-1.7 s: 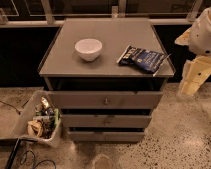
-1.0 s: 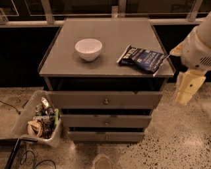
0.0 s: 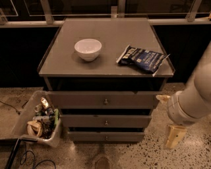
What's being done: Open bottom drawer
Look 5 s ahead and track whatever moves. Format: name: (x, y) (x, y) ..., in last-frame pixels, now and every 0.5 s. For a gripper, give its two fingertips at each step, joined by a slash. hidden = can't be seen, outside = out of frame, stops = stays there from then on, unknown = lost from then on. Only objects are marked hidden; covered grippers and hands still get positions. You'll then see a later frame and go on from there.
robot gripper: (156, 97)/(168, 148) (147, 101)/(159, 149) (138, 105)/(151, 150) (131, 110)/(143, 152) (127, 116)/(138, 156) (130, 119)/(137, 158) (132, 120)/(136, 157) (131, 122)/(134, 158) (131, 124)/(133, 157) (132, 126)/(132, 158) (133, 127)/(133, 158)

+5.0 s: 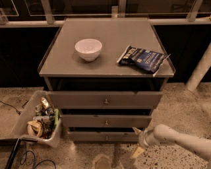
robot gripper: (133, 127)/(133, 158) (132, 130)/(131, 159) (130, 131)/(129, 159) (128, 131)/(126, 158) (127, 130)/(123, 156) (126, 129)/(121, 153) (125, 128)/(119, 151) (124, 128)/(118, 148) (124, 128)/(118, 147) (123, 129)/(118, 141) (122, 129)/(118, 139)

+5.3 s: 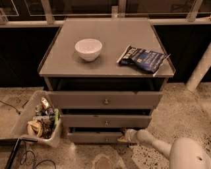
gray wooden drawer: (106, 135) (106, 136) (106, 136) (106, 137) (106, 138) (106, 138) (106, 137) (106, 138) (106, 139) stops
robot gripper: (121, 130)/(118, 140) (120, 132)/(117, 141) (120, 133)/(118, 142) (120, 134)/(118, 144) (121, 135)/(118, 145) (121, 135)/(118, 145) (120, 134)/(118, 144) (121, 137)/(118, 146) (121, 138)/(118, 148) (122, 140)/(119, 150) (122, 140)/(119, 150)

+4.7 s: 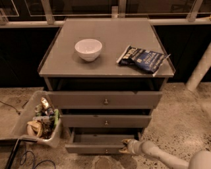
robot gripper: (122, 141)/(119, 151) (122, 139)/(119, 150) (123, 138)/(120, 150) (124, 137)/(120, 151) (125, 141)/(122, 151) (125, 145)/(123, 154) (126, 147)/(123, 156) stops

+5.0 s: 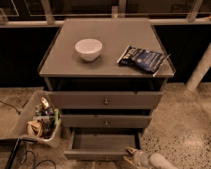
gray wooden drawer: (106, 144) (106, 144) (106, 145) (106, 146) (105, 147) (105, 147) (105, 147) (105, 148) stops
robot gripper: (126, 148)/(124, 157) (126, 149)/(124, 158) (126, 149)/(124, 158) (126, 151)/(124, 160) (125, 152)/(123, 161) (125, 153)/(122, 162) (124, 154)/(122, 163) (124, 155)/(122, 164) (125, 156)/(123, 165) (125, 157)/(123, 166) (126, 157)/(123, 167)

